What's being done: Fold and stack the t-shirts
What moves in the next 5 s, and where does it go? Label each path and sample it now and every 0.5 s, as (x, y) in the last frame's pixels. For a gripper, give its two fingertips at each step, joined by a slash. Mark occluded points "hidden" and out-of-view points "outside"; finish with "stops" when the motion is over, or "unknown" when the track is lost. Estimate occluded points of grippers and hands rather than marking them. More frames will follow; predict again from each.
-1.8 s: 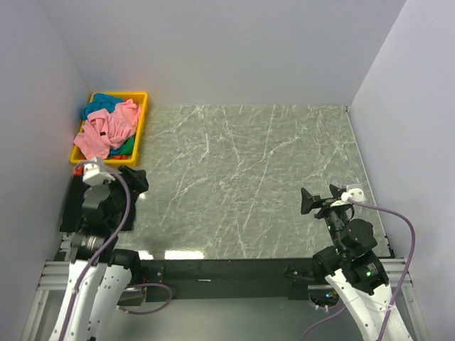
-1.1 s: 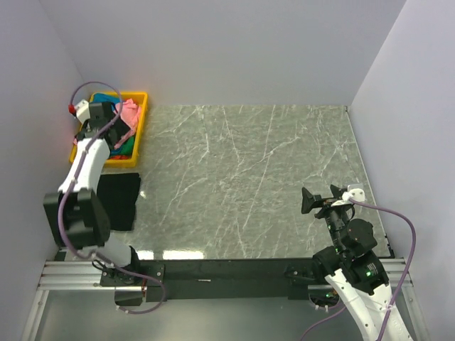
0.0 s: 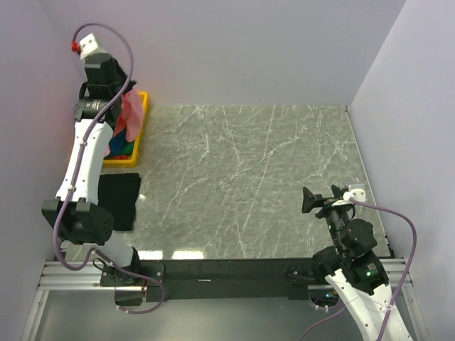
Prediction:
pink t-shirt: (118, 118) (194, 121) (220, 150) (205, 179) (200, 183) (200, 183) (200, 183) (200, 183) (200, 183) (202, 184) (211, 181)
robot's left gripper: (126, 76)/(126, 76) (219, 57)/(219, 57) (218, 75)/(218, 75) (152, 163)/(153, 162) (141, 170)/(142, 169) (138, 170)/(139, 170) (138, 170)/(139, 170) (138, 171)/(139, 170) (138, 171)/(139, 171) (138, 172)/(139, 172) (154, 149)/(156, 148)
robot's right gripper: (305, 186)/(330, 184) (305, 186)/(330, 184) (305, 186)/(330, 184) (303, 187)/(328, 184) (278, 166)/(301, 168) (273, 163)/(285, 166) (270, 160)/(279, 162) (271, 155)/(277, 157) (270, 153)/(276, 154) (273, 154)/(273, 154) (300, 166)/(300, 166)

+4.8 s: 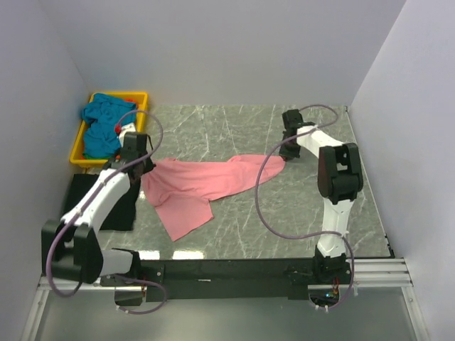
pink t-shirt: (203, 185) (227, 173) (227, 173) (227, 173) (227, 173) (227, 168) (220, 141) (200, 134) (215, 178) (238, 200) (240, 191)
robot's left gripper: (146, 165)/(147, 165) (164, 133)/(181, 126) (160, 187)/(178, 180) (170, 204)/(179, 201) (177, 206)/(185, 203) (176, 203)/(176, 203) (127, 77)/(127, 77) (45, 101)/(45, 101) (84, 82)/(84, 82) (161, 122)/(161, 122) (176, 117)/(176, 117)
robot's right gripper: (286, 160)/(286, 160) (317, 173)/(317, 173) (315, 180)/(315, 180) (314, 183)/(314, 183) (314, 183)/(314, 183) (313, 183)/(313, 183) (322, 125)/(322, 125) (370, 111)/(370, 111) (373, 117)/(373, 117) (324, 147)/(324, 147) (317, 138)/(317, 138)

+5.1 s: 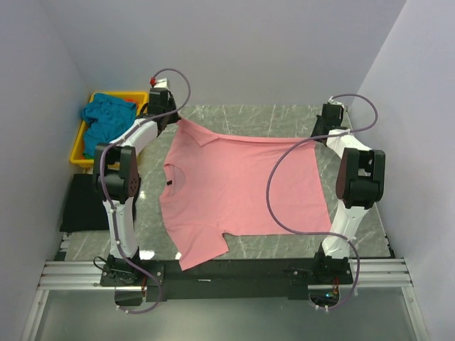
pink t-shirt: (240, 189) (240, 190) (240, 192) (240, 193) (240, 195) stops
robot's left gripper: (177, 116)/(177, 116) (174, 125)/(174, 125) (168, 128)/(168, 128) (168, 134)/(168, 134) (168, 143)/(168, 143) (167, 154)/(167, 154) (168, 176)/(168, 176) (169, 177)/(169, 177) (169, 173)/(169, 173) (171, 173)/(171, 173) (178, 179)/(178, 179)
robot's right gripper: (318, 137)/(318, 137) (317, 143)/(317, 143) (316, 143)/(316, 143) (320, 142)/(320, 142) (318, 152)/(318, 152) (319, 157)/(319, 157) (317, 164)/(317, 164) (317, 169)/(317, 169) (317, 171)/(318, 171) (310, 165)/(323, 172) (302, 157)/(315, 163)

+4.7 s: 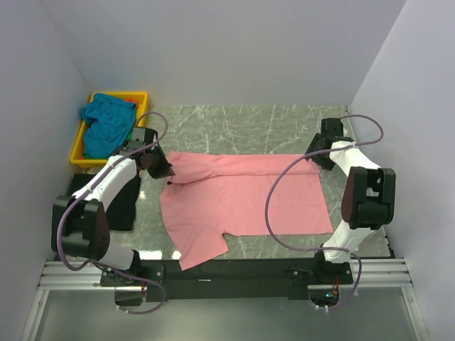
robot's left gripper: (174, 173)/(174, 173) (176, 189)/(176, 188) (163, 187)/(175, 178) (162, 162)/(172, 157) (167, 161)/(171, 159) (161, 160)/(164, 158) (154, 153)/(168, 146) (183, 184)/(191, 185) (190, 190)/(192, 191) (187, 184)/(191, 185) (181, 177)/(188, 179)
robot's right gripper: (308, 160)/(322, 167) (283, 157)/(297, 161) (245, 168)/(255, 171) (243, 163)/(251, 167) (289, 152)/(296, 158) (301, 152)/(307, 159) (292, 140)/(301, 147) (262, 166)/(274, 170) (268, 184)/(280, 188) stops

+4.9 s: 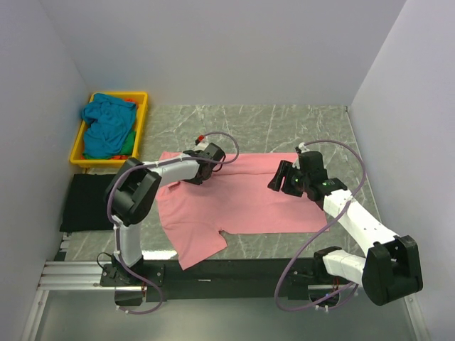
robot's left gripper: (181, 177)/(188, 179) (176, 165)/(184, 167) (176, 173)/(187, 171) (184, 180)/(191, 176) (185, 179)/(191, 175) (188, 177)/(190, 176) (191, 170)/(191, 170) (196, 181)/(196, 180) (192, 190)/(198, 186) (174, 194)/(181, 188) (171, 197)/(179, 192)
robot's right gripper: (269, 185)/(281, 188) (269, 185)/(282, 188) (269, 187)/(282, 190) (269, 189)/(281, 192) (269, 190)/(281, 193) (269, 190)/(282, 193) (269, 190)/(282, 192) (267, 191)/(279, 193) (244, 194)/(252, 196) (218, 187)/(224, 189) (207, 190)/(212, 192)

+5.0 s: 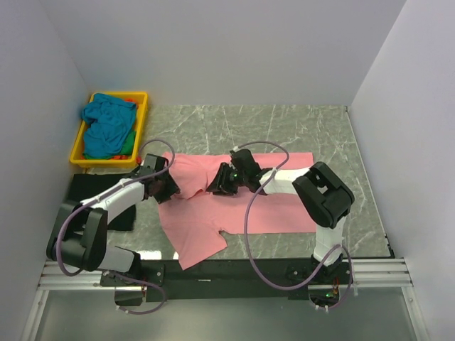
robot's left gripper: (171, 197)/(179, 192) (172, 195)/(180, 189) (172, 194)/(181, 189) (173, 194)/(181, 188) (176, 194)/(181, 191) (179, 187)/(182, 185) (175, 185)/(187, 178) (173, 197)/(182, 191) (179, 193)/(184, 190) (180, 194)/(180, 193) (179, 196)/(180, 195)

